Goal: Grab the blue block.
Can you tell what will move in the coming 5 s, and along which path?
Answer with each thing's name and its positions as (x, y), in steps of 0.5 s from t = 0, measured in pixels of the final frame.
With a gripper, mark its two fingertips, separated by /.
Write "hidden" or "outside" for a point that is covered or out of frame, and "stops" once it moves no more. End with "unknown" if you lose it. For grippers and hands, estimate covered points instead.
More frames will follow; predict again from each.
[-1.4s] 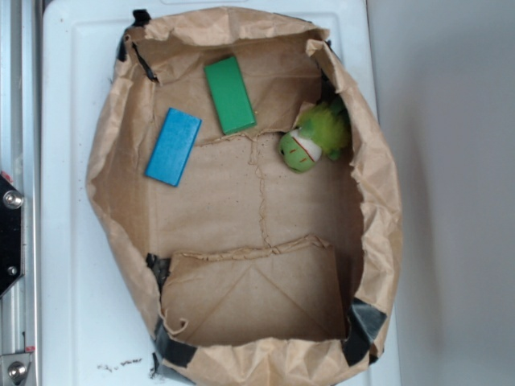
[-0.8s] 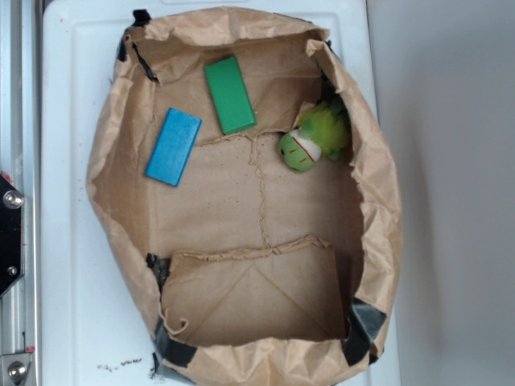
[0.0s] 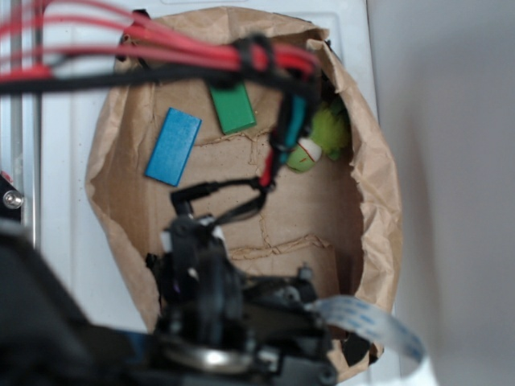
black robot gripper: (201, 322)/(233, 384) (199, 269)/(235, 338) (196, 217)/(237, 291) (194, 165)/(239, 244) (193, 146)/(240, 224) (193, 135)/(240, 209) (192, 121)/(240, 193) (182, 112)/(226, 184) (175, 109)/(214, 179) (177, 107)/(214, 176) (179, 105)/(214, 174)

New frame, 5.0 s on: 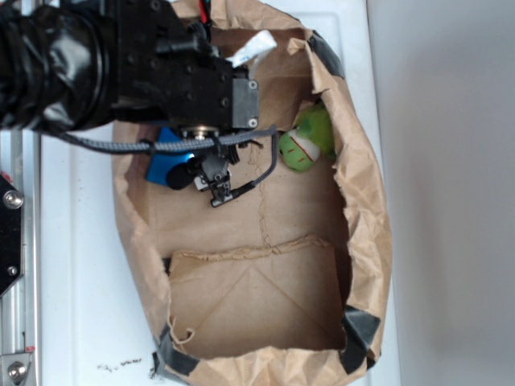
black robot gripper: (179, 105)/(214, 174) (186, 93)/(227, 160) (193, 82)/(241, 146) (183, 86)/(231, 150) (163, 100)/(210, 166) (155, 109)/(205, 172) (150, 123)/(203, 184) (149, 143)/(201, 201) (153, 154)/(204, 206) (159, 149)/(212, 198) (162, 147)/(217, 194)

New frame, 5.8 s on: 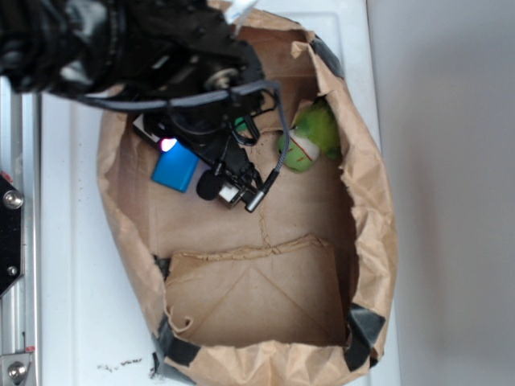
blue block: (181, 153) (181, 153) (181, 153) (197, 159) (198, 158) (193, 160) (182, 163) (183, 163) hidden hidden (277, 209)
black robot gripper: (166, 144)/(224, 186) (165, 145)/(224, 185) (165, 146)/(224, 184) (176, 144)/(229, 181) (177, 143)/(225, 177) (177, 146)/(212, 172) (171, 146)/(199, 177) (173, 144)/(196, 179) (180, 179)/(192, 224) (241, 181)/(254, 229) (277, 183)/(291, 232)

